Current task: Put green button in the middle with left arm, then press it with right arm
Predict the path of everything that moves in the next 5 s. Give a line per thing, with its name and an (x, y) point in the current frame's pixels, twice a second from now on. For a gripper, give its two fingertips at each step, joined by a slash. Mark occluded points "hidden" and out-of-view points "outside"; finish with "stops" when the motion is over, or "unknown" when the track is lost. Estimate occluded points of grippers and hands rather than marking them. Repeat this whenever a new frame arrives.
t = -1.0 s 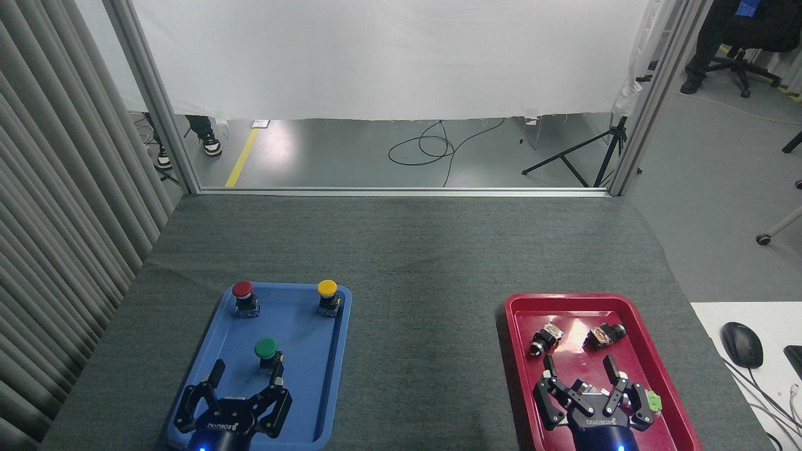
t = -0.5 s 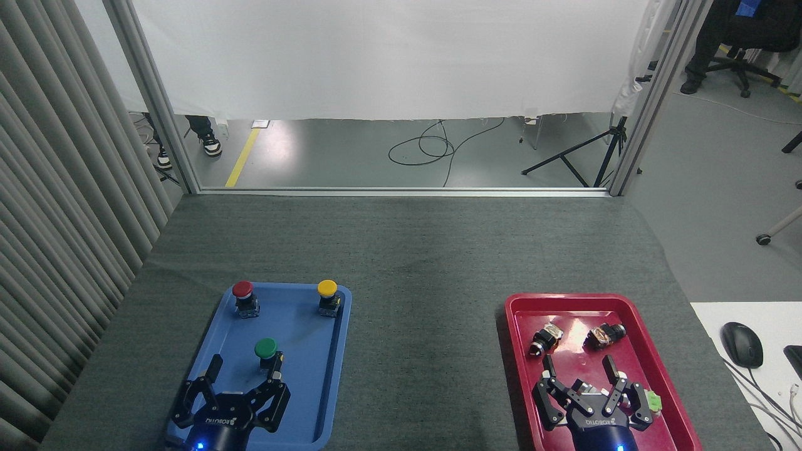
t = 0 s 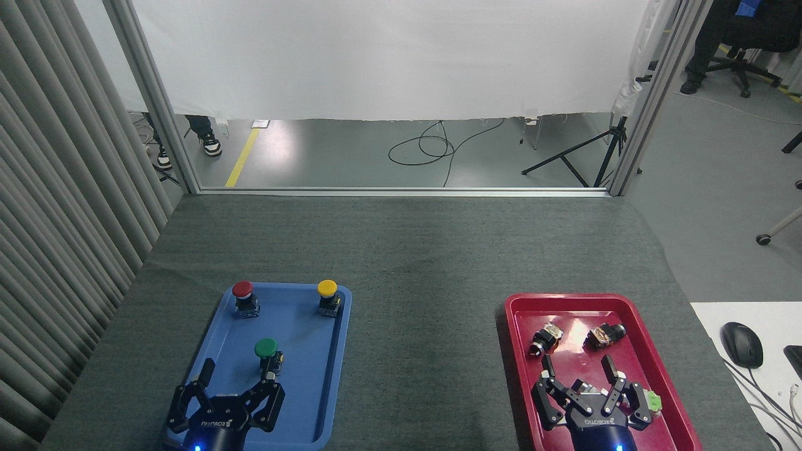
green push button: (268, 355) (268, 355) (268, 355) (268, 355) (268, 355) (268, 355) (265, 353) (329, 334) (433, 362) (432, 372) (432, 372)
robot's left gripper: (211, 356)/(265, 353) (227, 363)/(278, 364) (229, 362)/(279, 363) (229, 364)/(279, 365) (233, 363)/(280, 363) (241, 352)/(281, 351) (261, 351)/(270, 351) (350, 325)/(355, 328) (433, 357)/(441, 363) (411, 344)/(452, 369) (247, 339)/(300, 345)
robot's right gripper: (602, 356)/(546, 356) (600, 356)/(545, 357) (600, 361)/(545, 362) (600, 360)/(544, 362) (601, 360)/(545, 361) (601, 360)/(545, 361) (601, 360)/(546, 361) (598, 362)/(543, 363) (595, 364)/(540, 365) (559, 352)/(529, 354) (477, 343)/(474, 344)

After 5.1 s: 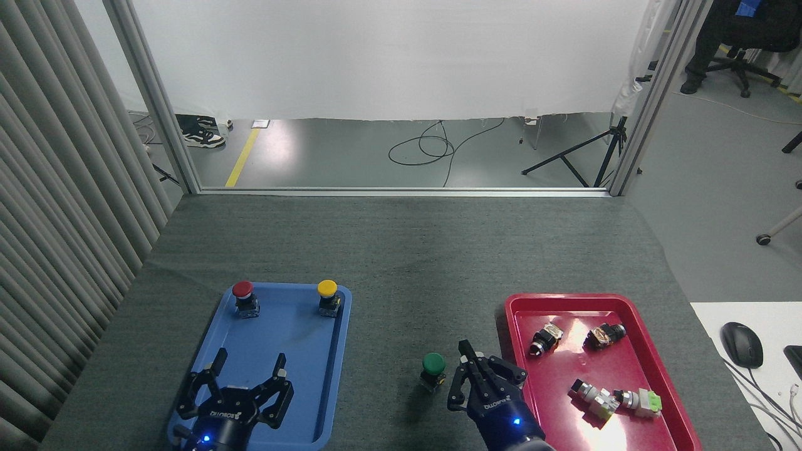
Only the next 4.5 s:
robot's left gripper: (222, 347)/(276, 350) (204, 355)/(257, 355) stops
robot's right gripper: (462, 342)/(459, 343) (437, 359)/(433, 360) (460, 330)/(420, 342) (566, 345)/(512, 348) (588, 360)/(532, 363) (578, 363)/(529, 364) (588, 354)/(575, 354) (586, 344)/(586, 344) (600, 346)/(547, 349) (595, 349)/(543, 352)

